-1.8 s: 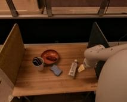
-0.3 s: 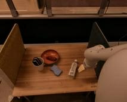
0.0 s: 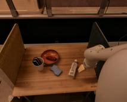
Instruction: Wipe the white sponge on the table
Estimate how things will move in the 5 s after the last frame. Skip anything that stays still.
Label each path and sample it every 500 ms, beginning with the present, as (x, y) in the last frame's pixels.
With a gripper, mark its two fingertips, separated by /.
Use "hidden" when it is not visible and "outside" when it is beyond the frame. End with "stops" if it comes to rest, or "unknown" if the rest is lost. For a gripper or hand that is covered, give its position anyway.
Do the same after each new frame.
robot's right gripper: (80, 71)/(93, 66) (80, 68)/(91, 61) (75, 68)/(85, 58) (69, 71)/(78, 61) (66, 72)/(75, 61) (59, 75)/(66, 64) (54, 78)/(60, 68) (55, 77)/(61, 67) (52, 76)/(59, 66) (52, 77)/(59, 67) (54, 75)/(58, 69)

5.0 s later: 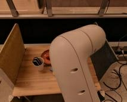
robot's right gripper: (54, 75)/(58, 69) (57, 73)/(58, 72) (62, 73)/(62, 73) (59, 70)/(60, 70) (55, 69)/(56, 68) (53, 75)/(53, 75) (59, 79)/(59, 78) (63, 72)/(64, 72) (60, 69)/(60, 69) (57, 69)/(57, 68) (56, 76)/(56, 75)

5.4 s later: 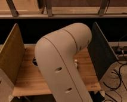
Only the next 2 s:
robot's right gripper: (59, 78)/(59, 77) (64, 72)/(64, 71) (59, 69)/(60, 68) (57, 69)/(58, 66) (56, 72)/(60, 63)

